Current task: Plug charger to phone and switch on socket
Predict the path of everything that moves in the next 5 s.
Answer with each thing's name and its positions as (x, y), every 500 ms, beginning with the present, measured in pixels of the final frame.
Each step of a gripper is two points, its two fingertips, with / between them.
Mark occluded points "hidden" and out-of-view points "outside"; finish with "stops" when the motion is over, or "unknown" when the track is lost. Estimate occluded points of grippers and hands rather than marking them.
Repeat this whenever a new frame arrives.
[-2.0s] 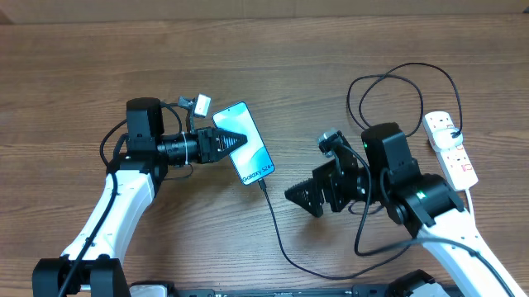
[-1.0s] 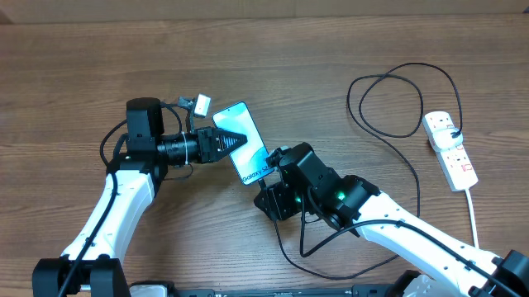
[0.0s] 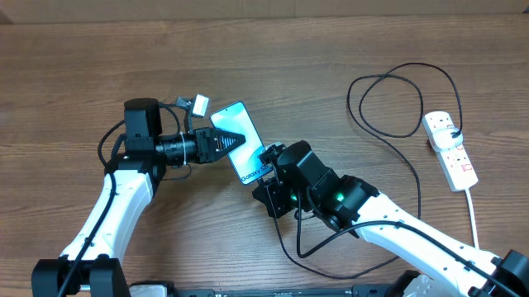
blue-screen smartphone: (242, 143) (240, 144) (236, 143) (237, 142) (239, 148) (247, 155) (250, 134) (263, 158) (260, 163) stops
robot's left gripper: (243, 141)/(243, 141) (243, 144)/(243, 144) (241, 148)/(241, 148) (241, 148)/(241, 148) (243, 153)/(243, 153) (250, 161)/(250, 160) (251, 137)/(251, 137) (264, 161)/(264, 161) (261, 167)/(261, 167) (261, 169)/(264, 169) (255, 170)/(262, 170)
robot's right gripper: (258, 191)/(259, 191) (257, 192)/(258, 192) (257, 187)/(257, 187) (257, 186)/(257, 186) (256, 190)/(268, 183) (282, 185)/(320, 175) (332, 163)/(374, 168) (335, 165)/(378, 171) stops

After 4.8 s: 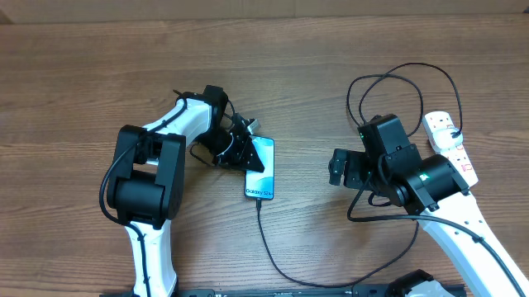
robot's left gripper: (256, 170)/(261, 170) (254, 170)/(266, 167) (243, 166)/(263, 161) (216, 161)/(251, 157) (176, 126)/(221, 125) (119, 154)/(176, 150) (110, 174)/(168, 169) (109, 175)/(167, 170) (76, 206)/(139, 195) (48, 257)/(114, 243) (52, 293)/(117, 280)
robot's right gripper: (334, 167)/(376, 173) (333, 167)/(376, 173) (332, 166)/(375, 172) (329, 165)/(370, 171) (328, 164)/(369, 170) (328, 164)/(369, 170) (339, 162)/(356, 164) (375, 161)/(375, 161) (426, 160)/(426, 160) (440, 151)/(440, 151) (444, 154)/(444, 154)

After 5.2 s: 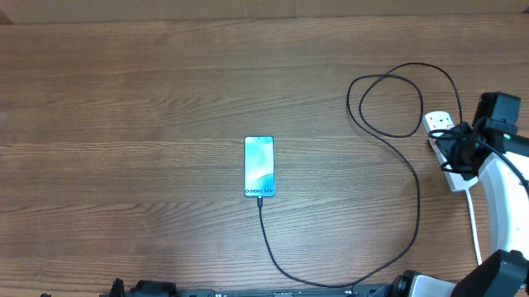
robot's left gripper: (52, 293)/(116, 280) outside/(115, 284) outside outside outside (64, 206)/(120, 192) (119, 170)/(165, 162) (133, 175)/(175, 167) (136, 178)/(178, 170) stops
robot's right gripper: (450, 152)/(450, 152) (480, 150)/(480, 150) (476, 145)/(476, 145) (480, 138)/(480, 138) (482, 137)/(482, 137) (481, 137)/(481, 137) (480, 137)/(480, 138) (480, 137)/(480, 138) (479, 139)/(479, 140) (476, 146)/(476, 146) (478, 147)/(478, 147)

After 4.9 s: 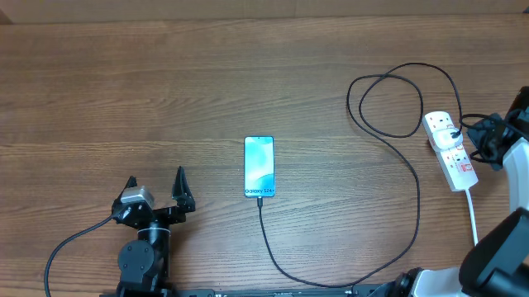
robot's right gripper: (482, 143)/(482, 143) (469, 153)/(469, 153) (467, 149)/(467, 149) (467, 146)/(467, 146) (465, 146)/(465, 146) (461, 147)/(461, 147) (461, 147)/(461, 147) (458, 150)/(458, 150) (460, 154)/(460, 154) (487, 140)/(487, 140) (461, 153)/(461, 153)

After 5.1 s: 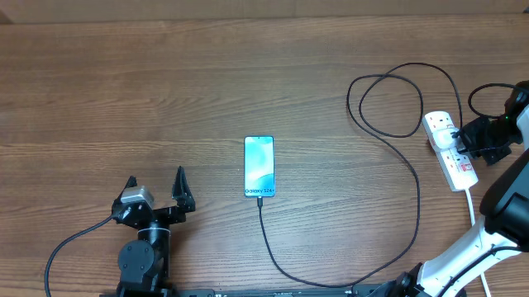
robot's right gripper: (462, 152)/(462, 152) (462, 147)/(462, 147) (463, 146)/(463, 146) (463, 146)/(463, 146) (463, 145)/(463, 145) (461, 147)/(461, 147) (460, 148)/(460, 148) (458, 149)/(458, 149) (479, 144)/(480, 144) outside outside

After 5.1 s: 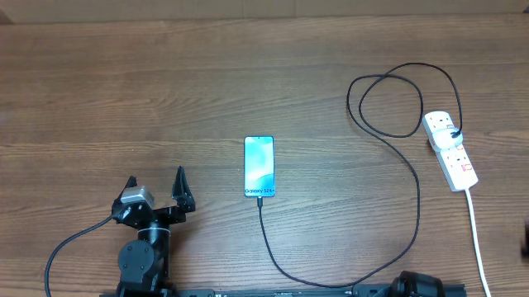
robot's right gripper: outside outside outside outside (474, 223)/outside (402, 158)/(456, 149) (394, 160)/(441, 158) (389, 165)/(433, 165) stops

